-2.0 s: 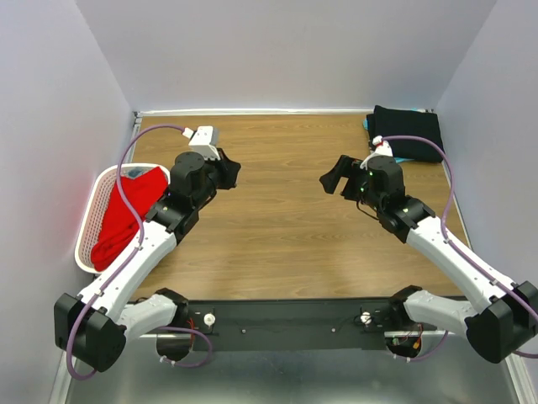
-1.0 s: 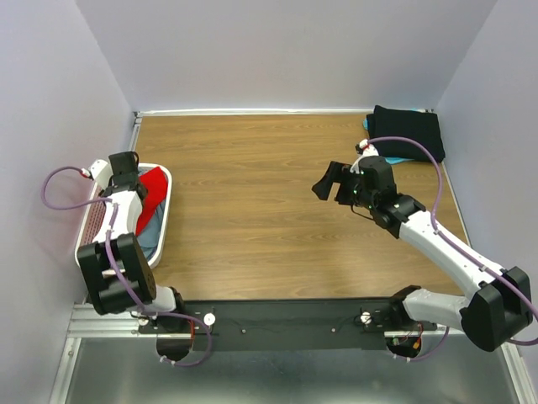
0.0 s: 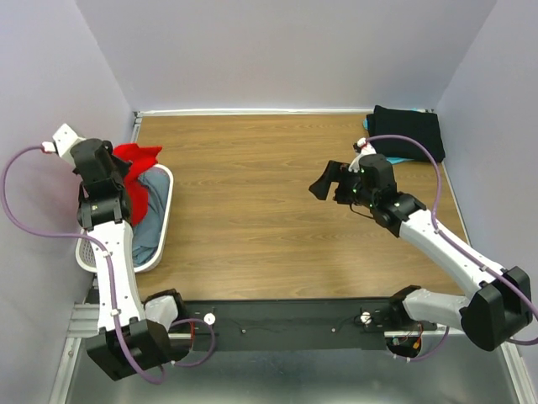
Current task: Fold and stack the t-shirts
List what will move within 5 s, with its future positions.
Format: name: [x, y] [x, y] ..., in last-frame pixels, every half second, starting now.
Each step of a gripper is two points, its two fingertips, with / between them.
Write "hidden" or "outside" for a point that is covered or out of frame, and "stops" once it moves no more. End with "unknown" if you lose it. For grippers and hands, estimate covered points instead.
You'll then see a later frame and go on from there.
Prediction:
red t-shirt: [129, 181] [212, 197] [294, 214] [294, 214] [294, 214] [294, 213] [290, 192] [279, 161] [260, 157] [240, 152] [245, 169]
robot's left gripper: [114, 156]/[114, 156] [200, 95]/[200, 95] [253, 133]/[263, 131] [268, 210]/[274, 210] [284, 206]/[292, 208] [281, 208]/[281, 208] [255, 180]/[255, 180] [208, 119]/[208, 119] [194, 99]/[194, 99] [132, 57]/[132, 57] [179, 9]/[179, 9]
robot's right gripper: [311, 187]/[333, 190] [312, 175]/[334, 177] [317, 177]/[340, 180] [323, 204]/[342, 209] [324, 208]/[342, 214] [325, 210]/[341, 215] [336, 181]/[336, 181] [378, 118]/[378, 118] [391, 119]/[391, 119] [366, 119]/[366, 119] [359, 155]/[363, 156]

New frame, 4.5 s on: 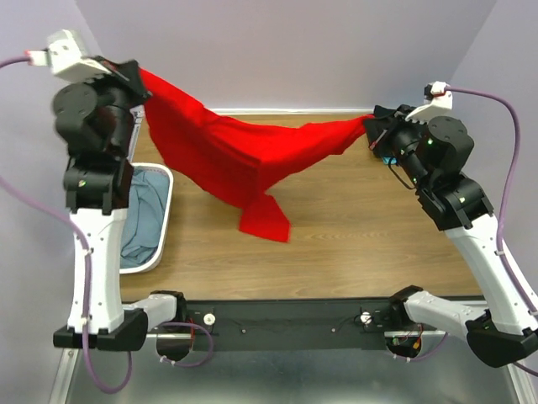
red t-shirt: [240, 152] [245, 169] [250, 186] [254, 199] [254, 199] [254, 199] [254, 199] [257, 196] [271, 183] stops
robot's left gripper: [132, 57]/[132, 57] [179, 10]/[179, 10] [213, 156]/[225, 151] [206, 224]/[214, 217] [221, 238]/[229, 232] [221, 243]/[229, 237] [221, 244]/[229, 238] [224, 241]/[231, 236] [235, 224]/[242, 219] [229, 239]/[242, 231] [223, 243]/[236, 234]
robot's right gripper: [366, 119]/[366, 119] [359, 155]/[363, 156] [347, 178]/[366, 186] [317, 172]/[332, 178] [309, 163]/[322, 168] [297, 168]/[308, 170] [298, 172]/[301, 173] [311, 171]/[311, 171] [361, 132]/[361, 132] [362, 171]/[362, 171] [362, 172]/[362, 172]

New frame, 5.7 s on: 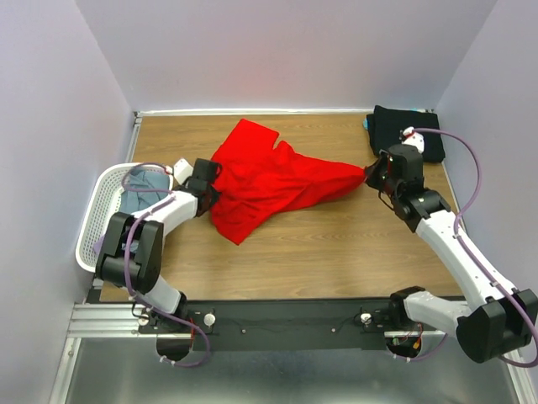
red t-shirt: [271, 179] [267, 179] [266, 178] [266, 178] [265, 179] [263, 183] [261, 189] [261, 197] [262, 203] stops
robot's left gripper: [210, 198]/[210, 198] [189, 172]/[201, 163] [207, 206]/[212, 202] [219, 227]/[228, 221] [223, 232]/[223, 232] [263, 253]/[263, 253] [288, 255]/[288, 255] [312, 255]/[312, 255] [265, 264]/[274, 259] [231, 257]/[237, 251] [226, 260]/[233, 253]
robot's right gripper: [367, 170]/[367, 170] [366, 176]/[366, 176] [363, 179]/[363, 179] [362, 180]/[362, 180] [360, 181]/[360, 181] [359, 182]/[359, 182] [359, 182]/[359, 182] [358, 184]/[358, 184] [357, 185]/[357, 185] stops

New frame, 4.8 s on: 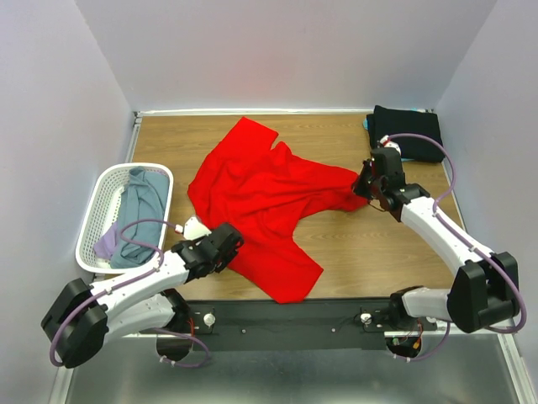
red t-shirt: [263, 205] [263, 205] [263, 205] [263, 205] [267, 194] [270, 182] [268, 140] [265, 94] [262, 47] [264, 102] [268, 156]
robot's left gripper: [227, 257]/[233, 251] [227, 261]/[236, 254] [230, 264]/[239, 257] [236, 258]/[236, 258] [210, 207]/[210, 207] [158, 148]/[158, 148] [134, 88]/[134, 88] [171, 17]/[171, 17] outside [206, 153]/[206, 153] [196, 199]/[196, 199]
robot's right gripper: [354, 186]/[354, 186] [354, 188]/[354, 188] [354, 189]/[354, 189] [354, 190]/[354, 190] [359, 183]/[359, 183] [396, 152]/[396, 152] [427, 100]/[427, 100] [382, 63]/[382, 63] [400, 34]/[400, 34] [372, 171]/[372, 171] [373, 210]/[373, 210]

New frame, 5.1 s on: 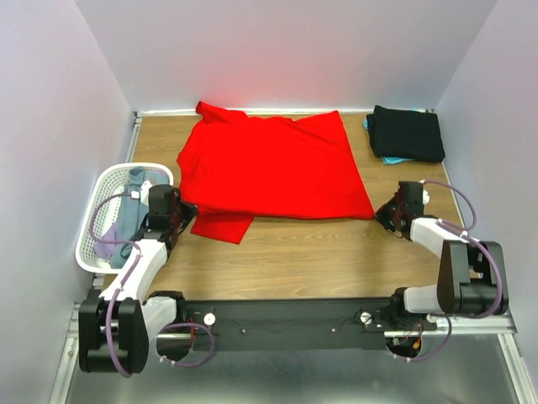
red t-shirt: [269, 170] [268, 172] [266, 174] [267, 178] [267, 179] [272, 179] [279, 179] [287, 179] stops
robot's left gripper: [195, 205]/[195, 205] [191, 215]/[191, 215] [188, 213]/[188, 213] [189, 222]/[189, 222] [191, 217]/[191, 217] [198, 217]/[198, 217] [215, 216]/[215, 216] [215, 215]/[215, 215] [203, 220]/[209, 215] [210, 233]/[213, 230] [220, 231]/[222, 230]
robot's right gripper: [375, 216]/[375, 216] [376, 218]/[376, 218] [377, 213]/[377, 213] [370, 203]/[380, 211] [335, 164]/[348, 171] [323, 161]/[336, 167] [340, 161]/[353, 168] [341, 162]/[355, 170] [353, 172]/[369, 182] [360, 192]/[375, 202] [361, 190]/[377, 200]

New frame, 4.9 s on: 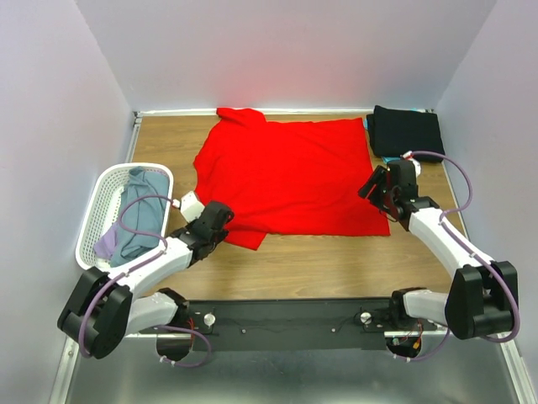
robot's left gripper: [217, 231]/[220, 229] [224, 234]/[227, 233] [224, 235]/[229, 233] [230, 234]/[230, 234] [241, 235]/[241, 235] [249, 251]/[249, 251] [252, 253]/[252, 253] [250, 248]/[250, 248] [247, 239]/[247, 239] [245, 236]/[245, 236] [238, 215]/[238, 215]
robot's right gripper: [361, 191]/[377, 200] [361, 191]/[377, 201] [361, 192]/[377, 201] [361, 191]/[377, 200] [363, 191]/[380, 201] [372, 207]/[388, 218] [381, 219]/[390, 228] [381, 225]/[390, 233] [382, 229]/[391, 237] [388, 231]/[391, 233] [388, 215]/[388, 215]

